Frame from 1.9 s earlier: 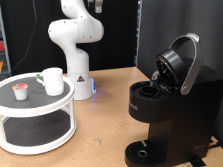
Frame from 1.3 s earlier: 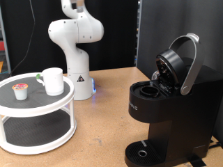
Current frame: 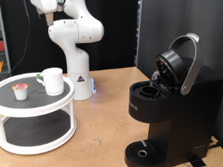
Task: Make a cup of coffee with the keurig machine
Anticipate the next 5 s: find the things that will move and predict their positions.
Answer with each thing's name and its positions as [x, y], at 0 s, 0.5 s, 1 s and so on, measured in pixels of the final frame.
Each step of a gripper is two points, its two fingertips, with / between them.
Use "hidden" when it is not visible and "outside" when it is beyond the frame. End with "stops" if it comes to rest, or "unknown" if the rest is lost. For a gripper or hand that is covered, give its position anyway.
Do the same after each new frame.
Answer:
white robot gripper: [51, 25]/[42, 18] [40, 31]/[37, 23] [27, 33]/[27, 25] [15, 35]/[17, 27] [12, 38]/[14, 31] [16, 54]/[18, 45] [20, 71]/[21, 61] [21, 79]/[22, 69] [21, 86]/[22, 76] [22, 93]/[23, 82] [22, 93]/[22, 84]

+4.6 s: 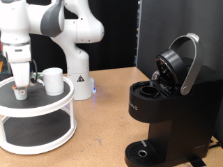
white coffee pod with orange foil top: [20, 91] [20, 91] [20, 90] [19, 85] [18, 73] [30, 67] [50, 63] [69, 60] [84, 59] [97, 58] [110, 56]
white robot gripper: [22, 94]/[23, 83] [22, 93]/[22, 85] [21, 92]/[22, 86] [21, 86]/[21, 82] [19, 72]/[19, 70] [29, 65]/[30, 62] [46, 62]/[49, 59] [64, 59]/[67, 56] [81, 58]/[83, 55] [95, 57]/[95, 54] [110, 55]/[108, 53]

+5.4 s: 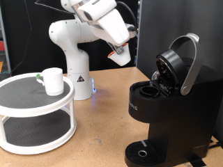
white coffee pod with orange foil top: [120, 55] [123, 57] [129, 65] [138, 73] [145, 77] [148, 82] [149, 86] [149, 86] stops
white robot gripper: [121, 53]/[118, 52] [124, 56]/[121, 54] [130, 64]/[126, 62] [139, 71]/[135, 69] [146, 75]/[142, 73] [149, 80]/[145, 78] [150, 84]/[146, 81] [151, 88]/[143, 81] [153, 90]/[142, 81] [156, 90]/[144, 81] [159, 88]/[145, 79]

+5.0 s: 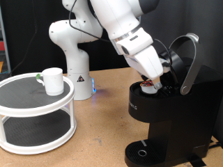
white robot gripper: [159, 88]/[145, 79] [151, 82]/[136, 72] [148, 86]/[134, 76] [145, 91]/[132, 80] [148, 89]/[134, 78] [150, 86]/[136, 76] [150, 86]/[137, 76] [149, 90]/[137, 79] [149, 92]/[137, 82] [150, 88]/[138, 78] [151, 84]/[138, 74]

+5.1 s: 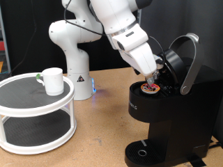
black Keurig lid with silver handle: [179, 65] [179, 65] [179, 65] [179, 65] [179, 65] [179, 65] [179, 65] [179, 65] [178, 65] [170, 66] [166, 72]
white robot gripper: [151, 83]/[138, 74] [148, 79]/[135, 69] [141, 60]/[129, 51] [146, 47]/[134, 40] [174, 39]/[159, 34] [190, 32]/[177, 29] [199, 26]/[191, 25] [198, 33]/[193, 33] [197, 35]/[192, 35] [180, 36]/[175, 35] [165, 48]/[160, 47]

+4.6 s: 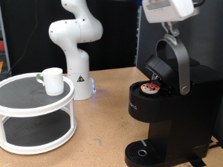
black Keurig lid with silver handle: [168, 67] [165, 73] [161, 79] [159, 84] stops
white robot gripper: [176, 35]/[171, 35] [162, 51]/[157, 50] [148, 67]/[144, 66] [137, 80]/[133, 78] [141, 78]/[137, 76] [149, 69]/[145, 67] [149, 60]/[146, 58] [143, 60]/[141, 57] [134, 56]/[136, 53] [120, 54]/[124, 50] [104, 46]/[107, 42]

